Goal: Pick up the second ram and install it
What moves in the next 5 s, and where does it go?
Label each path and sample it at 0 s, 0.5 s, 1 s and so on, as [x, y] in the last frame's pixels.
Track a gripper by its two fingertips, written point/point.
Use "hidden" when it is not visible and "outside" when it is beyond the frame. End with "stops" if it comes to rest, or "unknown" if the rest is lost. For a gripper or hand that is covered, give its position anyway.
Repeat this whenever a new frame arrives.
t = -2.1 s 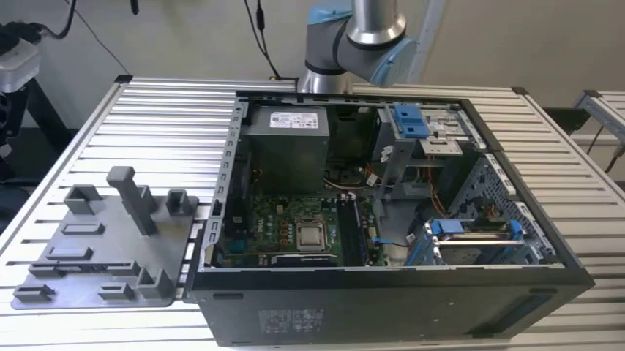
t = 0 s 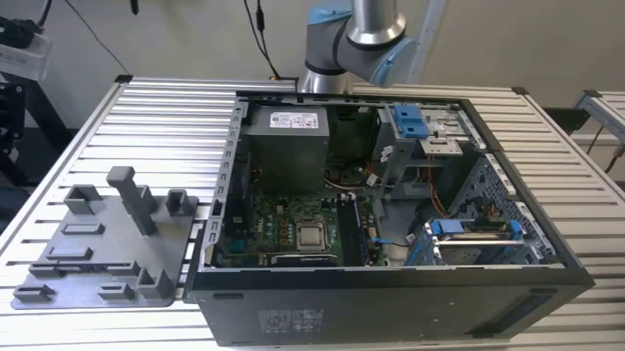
gripper: [13, 181]/[12, 182] [14, 183]/[14, 183] [15, 184]/[15, 184] [16, 184]/[15, 185] [16, 184]/[15, 185] [18, 183]/[14, 187] [25, 174]/[6, 195] [27, 171]/[3, 198] [27, 172]/[3, 198] [29, 174]/[6, 200] [32, 178]/[11, 204]

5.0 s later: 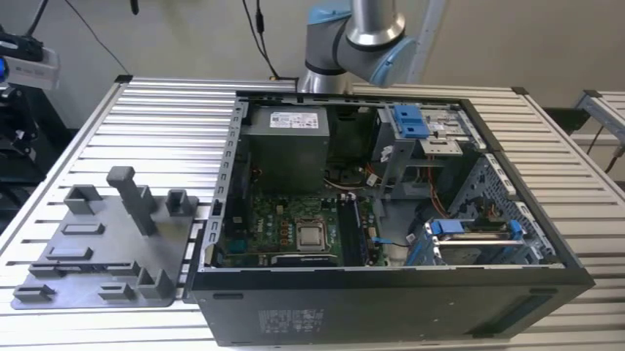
gripper: [32, 178]/[11, 204] [33, 180]/[13, 206] [34, 183]/[14, 209] [38, 186]/[19, 212] [40, 189]/[22, 215] [43, 192]/[24, 218] [44, 194]/[26, 220] [46, 196]/[28, 222] [47, 198]/[30, 224] [49, 201]/[32, 226] [51, 203]/[35, 229]

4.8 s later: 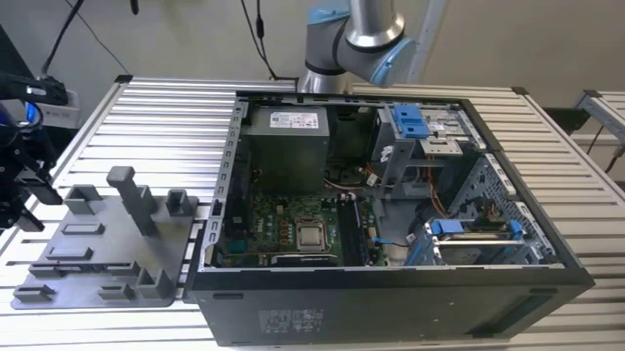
gripper: [50, 202]/[34, 228] [53, 206]/[37, 231] [57, 210]/[41, 235] [60, 214]/[44, 239] [63, 218]/[48, 243] [65, 222]/[51, 247] [68, 226]/[53, 251] [70, 230]/[56, 255] [73, 234]/[59, 259] [74, 237]/[62, 262] [77, 240]/[65, 265]

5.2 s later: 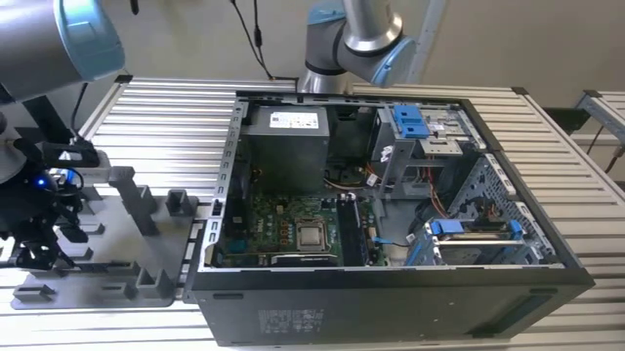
gripper: [78, 242]/[66, 267] [80, 245]/[68, 270] [83, 249]/[71, 273] [85, 252]/[73, 276] [85, 252]/[74, 277] [85, 252]/[74, 277] [84, 257]/[77, 273] [82, 261]/[79, 268] stops

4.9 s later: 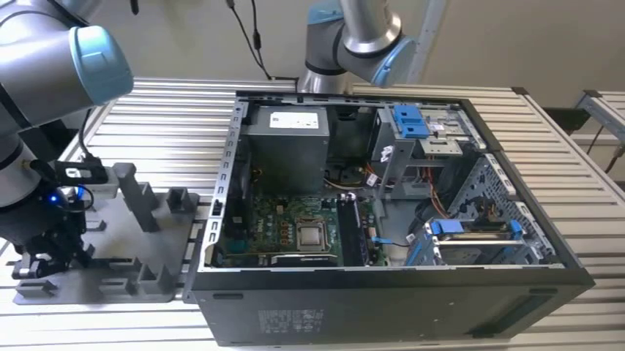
gray RAM stick: [84, 263] [84, 263] [82, 261] [81, 258] [79, 256] [77, 253] [74, 251] [71, 247] [69, 244] [67, 242] [66, 239]
gripper: [81, 264]/[80, 266] [81, 264]/[80, 266] [80, 262]/[78, 265] [77, 259]/[75, 262] [75, 257]/[73, 259] [72, 254]/[71, 256] [69, 251]/[68, 253] [66, 248]/[65, 250] [64, 245]/[62, 247] [62, 243]/[60, 245] [60, 241]/[58, 243]

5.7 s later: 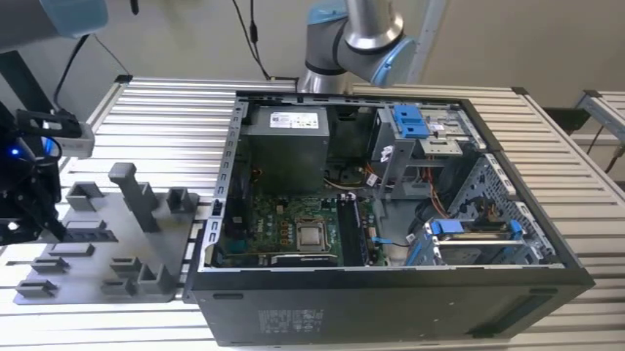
gray RAM stick: [63, 236] [61, 233] [59, 230] [57, 227] [54, 224] [51, 220] [48, 215] [45, 211] [43, 206] [43, 201] [46, 195]
gripper: [56, 237]/[55, 240] [54, 234]/[52, 237] [51, 232]/[50, 234] [48, 228]/[47, 231] [45, 225]/[44, 228] [41, 221]/[40, 224] [37, 216]/[35, 219] [32, 211]/[30, 214] [30, 207]/[28, 209] [30, 201]/[28, 204] [32, 195]/[30, 197]

